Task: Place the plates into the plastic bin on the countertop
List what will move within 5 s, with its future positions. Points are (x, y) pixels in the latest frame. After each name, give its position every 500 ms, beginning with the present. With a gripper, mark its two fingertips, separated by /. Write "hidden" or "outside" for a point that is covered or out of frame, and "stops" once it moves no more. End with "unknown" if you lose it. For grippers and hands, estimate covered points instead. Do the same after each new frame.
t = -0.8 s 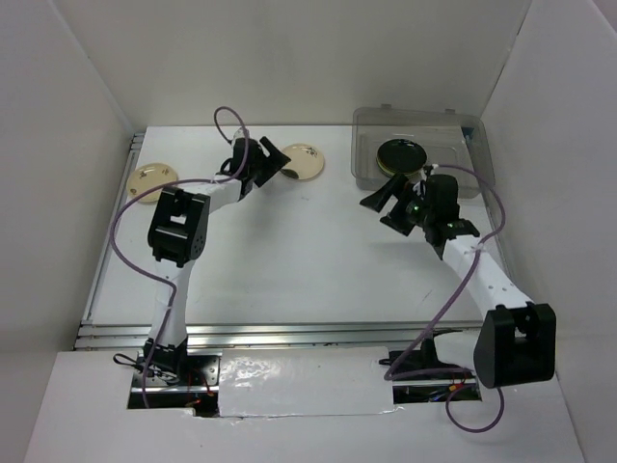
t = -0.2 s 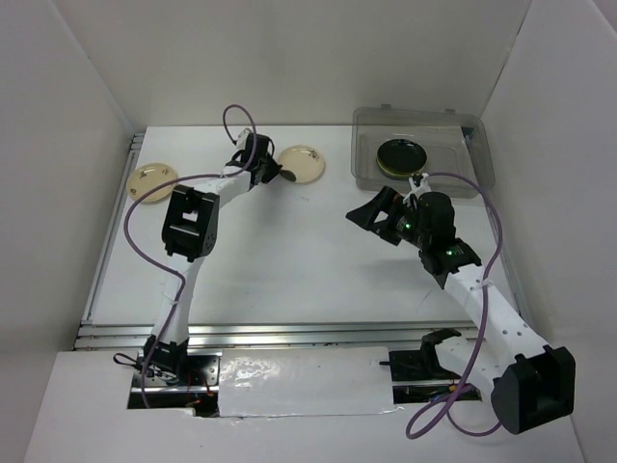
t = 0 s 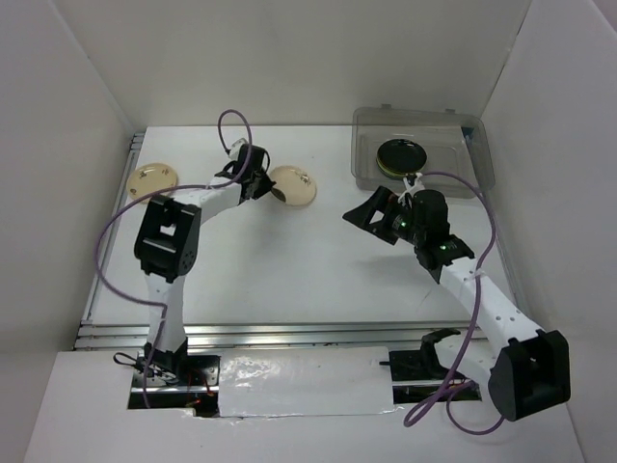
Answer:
cream plate with dark patch: (292, 186) (304, 216) (311, 236) (348, 190) (395, 143) (402, 146) stops
beige floral plate: (152, 182) (152, 182) (152, 182) (152, 182) (152, 182) (152, 182) (152, 182) (152, 182) (155, 177) (158, 172) (232, 190)
robot's left gripper: (270, 186)/(270, 186) (280, 229)/(280, 229) (286, 228)/(286, 228) (245, 235)/(271, 225) (210, 247)/(239, 237) (205, 251)/(235, 239) (171, 237)/(188, 210) (152, 235)/(157, 207) (144, 199)/(145, 176) (151, 193)/(151, 190) (189, 199)/(189, 199)
robot's right gripper: (345, 215)/(365, 226) (330, 215)/(350, 223) (323, 235)/(334, 238) (350, 212)/(350, 213) (416, 137)/(416, 138) (413, 136)/(426, 161) (391, 152)/(408, 173) (335, 223)/(348, 227) (323, 229)/(335, 234) (327, 227)/(339, 231) (328, 219)/(343, 223)

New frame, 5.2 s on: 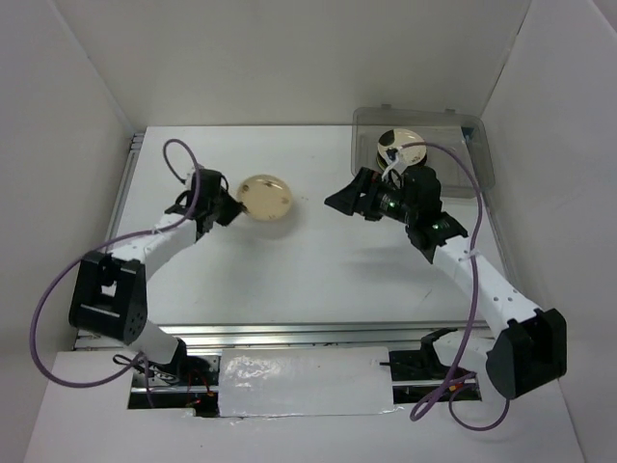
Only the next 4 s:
beige floral plate: (264, 198) (295, 228) (300, 235) (334, 206) (392, 133) (408, 141) (401, 148) stops
robot's left gripper: (240, 207)/(240, 207) (268, 233)/(268, 233) (275, 238)/(275, 238) (249, 235)/(272, 224) (208, 247)/(239, 245) (216, 252)/(246, 254) (216, 251)/(245, 254) (183, 217)/(218, 210) (133, 237)/(172, 224)
robot's right gripper: (327, 200)/(346, 205) (327, 237)/(346, 243) (320, 240)/(329, 243) (340, 227)/(340, 227) (409, 141)/(409, 141) (419, 146)/(423, 152) (413, 137)/(432, 160) (380, 181)/(412, 190) (424, 248)/(458, 251)

